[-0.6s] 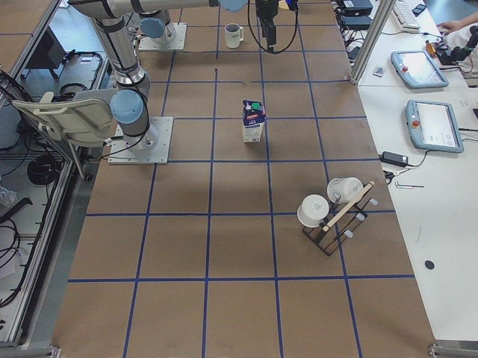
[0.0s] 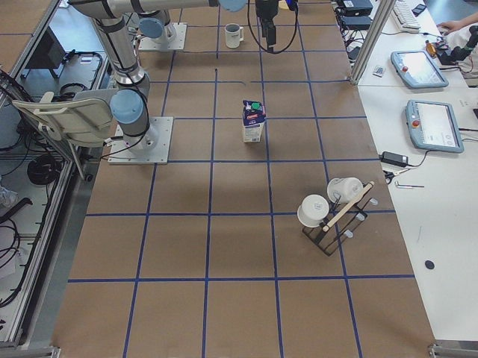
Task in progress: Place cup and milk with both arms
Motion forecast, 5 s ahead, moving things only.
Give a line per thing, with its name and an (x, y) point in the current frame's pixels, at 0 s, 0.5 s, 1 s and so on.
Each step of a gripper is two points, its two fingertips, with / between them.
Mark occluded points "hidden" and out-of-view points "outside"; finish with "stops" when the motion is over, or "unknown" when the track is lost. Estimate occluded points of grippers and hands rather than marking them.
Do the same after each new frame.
white mug: (234, 36) (234, 36) (234, 36) (234, 36) hidden hidden hidden hidden (252, 34) (268, 48) (281, 64)
left gripper: (271, 51)/(270, 45) (271, 52)/(270, 46) (271, 54)/(270, 47) (271, 57)/(269, 50) (269, 77)/(267, 70) (266, 96)/(265, 89) (262, 114)/(261, 106) (259, 118)/(258, 109) (256, 115)/(255, 107) (256, 111)/(256, 105) (259, 103)/(259, 98)
right gripper: outside outside outside outside outside outside (233, 31)/(236, 31) (241, 30)/(244, 31) (252, 29)/(255, 31) (271, 42)/(274, 44) (284, 58)/(288, 60)

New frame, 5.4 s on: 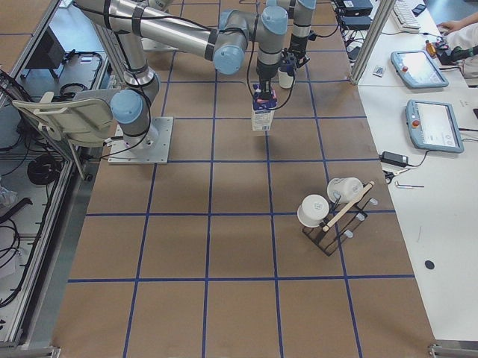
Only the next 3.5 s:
blue and white milk carton: (263, 109) (275, 97) (287, 85) (292, 80) (293, 78) (290, 77) stops
left gripper: (264, 95)/(264, 89) (276, 83)/(276, 78) (289, 71)/(288, 67) (294, 67)/(294, 62) (296, 65)/(295, 61) (293, 64)/(292, 60) stops

